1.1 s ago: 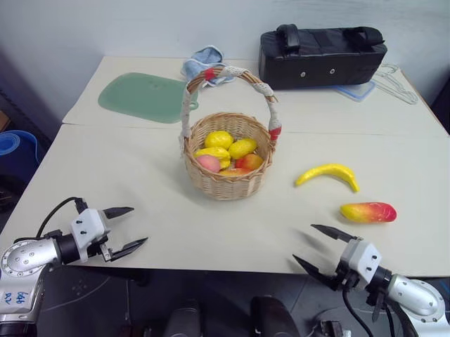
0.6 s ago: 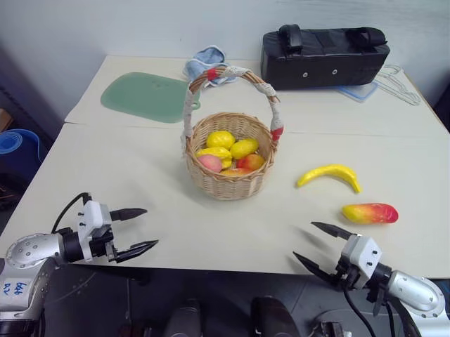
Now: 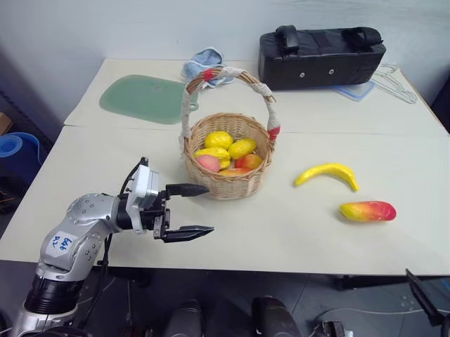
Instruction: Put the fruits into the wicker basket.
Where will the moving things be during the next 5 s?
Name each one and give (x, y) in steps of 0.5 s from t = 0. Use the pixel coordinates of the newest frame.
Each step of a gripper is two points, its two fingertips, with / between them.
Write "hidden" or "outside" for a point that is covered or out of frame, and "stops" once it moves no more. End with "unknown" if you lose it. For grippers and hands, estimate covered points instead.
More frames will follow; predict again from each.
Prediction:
yellow banana: (330, 173) (330, 173) (330, 173) (333, 168) (291, 148) (227, 126) (234, 141) (237, 147) stops
red and yellow mango: (369, 212) (369, 212) (369, 212) (369, 212) hidden hidden hidden (369, 212) (369, 212) (369, 212) (355, 205)
left gripper: (210, 190)/(214, 228) (210, 178)/(217, 216) (210, 170)/(220, 207) (202, 168)/(214, 204) (186, 171)/(200, 203) (173, 175)/(189, 205) (192, 172)/(205, 208) (208, 180)/(216, 218) (213, 184)/(219, 220) (217, 192)/(222, 231) (215, 192)/(221, 231)
right gripper: (406, 268)/(408, 282) (372, 217)/(371, 225) (334, 175)/(330, 178) (341, 170)/(337, 175) (305, 151)/(298, 157) (250, 136)/(241, 143) (286, 157)/(273, 173) (375, 222)/(362, 229) (410, 271)/(405, 279) (381, 198)/(367, 229) (358, 198)/(350, 220)

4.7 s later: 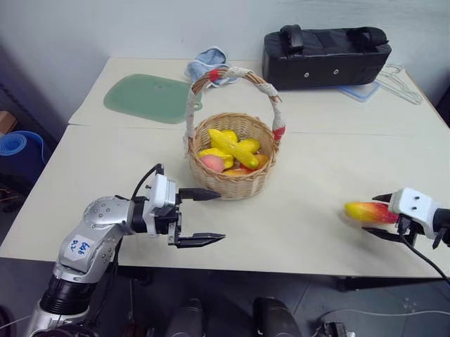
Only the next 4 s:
yellow banana: (237, 147) (237, 147) (237, 147) (231, 145) (228, 145) (248, 145) (300, 145) (352, 145) (373, 145)
red and yellow mango: (369, 212) (346, 200) (261, 152) (223, 146) (221, 148) (241, 147) (293, 144) (344, 142) (365, 140)
wicker basket with handle: (229, 145) (229, 145) (229, 145) (228, 144) (226, 142) (247, 141) (300, 141) (352, 141) (373, 140)
left gripper: (221, 195)/(226, 236) (210, 190)/(219, 227) (184, 176)/(199, 207) (174, 165)/(192, 195) (172, 152)/(191, 182) (178, 148)/(196, 178) (197, 147)/(210, 180) (216, 147)/(224, 182) (219, 148)/(226, 183)
right gripper: (372, 198)/(361, 227) (348, 197)/(342, 215) (264, 151)/(255, 170) (236, 129)/(220, 152) (250, 126)/(239, 147) (274, 127)/(267, 142) (331, 133)/(323, 143) (387, 139)/(379, 144) (413, 143)/(398, 147)

